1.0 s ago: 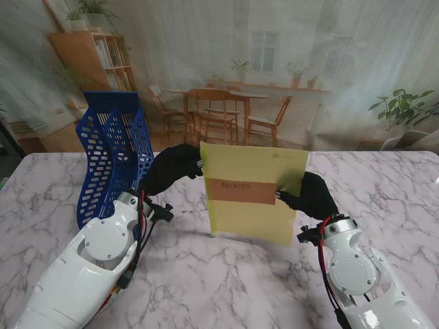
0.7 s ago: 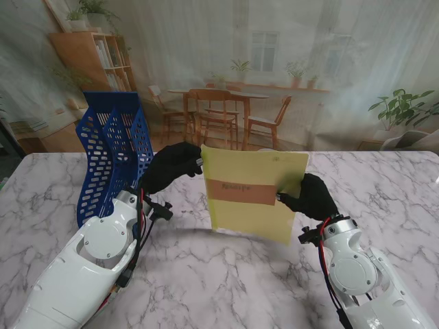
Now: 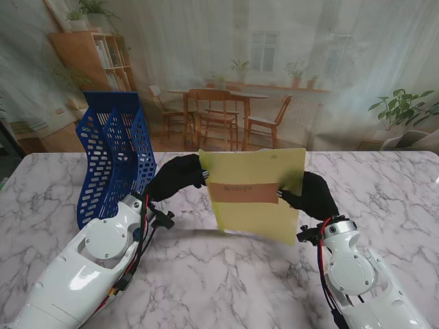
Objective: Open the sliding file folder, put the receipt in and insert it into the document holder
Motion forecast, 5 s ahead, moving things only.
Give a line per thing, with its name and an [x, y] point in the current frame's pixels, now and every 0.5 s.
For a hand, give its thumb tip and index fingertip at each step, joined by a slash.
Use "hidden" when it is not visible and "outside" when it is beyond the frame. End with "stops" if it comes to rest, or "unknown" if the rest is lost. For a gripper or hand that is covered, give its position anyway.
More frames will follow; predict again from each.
yellow file folder with orange label: [254, 194] [253, 193] [254, 191] [253, 189] [253, 190] [250, 189] [247, 183] [246, 174] [223, 140] [169, 93] [103, 72]
left hand: [206, 174]/[213, 162] [209, 182]/[215, 170] [207, 175]/[215, 163] [206, 169]/[215, 157] [208, 167]/[217, 153] [216, 169]/[225, 150] [222, 168]/[228, 146] [223, 158]/[224, 139] [205, 126]/[199, 111] [145, 84]/[130, 67] [78, 69]/[54, 55]
right hand: [279, 193]/[287, 175] [279, 192]/[287, 175] [278, 194]/[288, 176] [277, 196]/[288, 178] [277, 195]/[289, 177] [276, 190]/[286, 174] [276, 184]/[284, 168] [278, 179]/[283, 160] [289, 178]/[296, 150] [292, 179]/[299, 154] [287, 180]/[294, 155]

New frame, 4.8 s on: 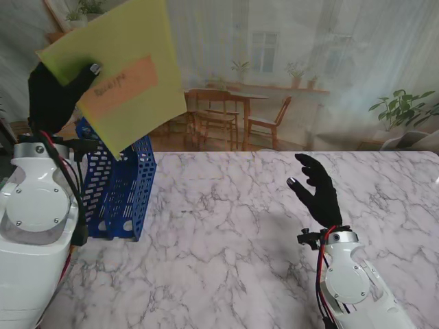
yellow file folder with orange label: [121, 71] [71, 73] [64, 86] [74, 94] [88, 108] [100, 127] [109, 145] [115, 160] [127, 168] stops
left hand: [97, 68]/[74, 52] [43, 71]/[17, 59] [40, 84]/[12, 77] [51, 90]/[26, 84] [70, 100]/[50, 94] [89, 117]/[74, 112] [102, 130]/[88, 124] [103, 121]/[86, 111] [116, 76]/[103, 58] [190, 101]/[195, 85] [207, 159]/[214, 150]
right hand: [288, 180]/[296, 156] [285, 179]/[292, 155] [286, 178]/[293, 154] [285, 179]/[292, 155] [285, 179]/[292, 155] [287, 179]/[294, 155] [287, 180]/[294, 155] [287, 180]/[296, 154] [287, 179]/[295, 154] [287, 181]/[294, 155] [267, 186]/[270, 162]

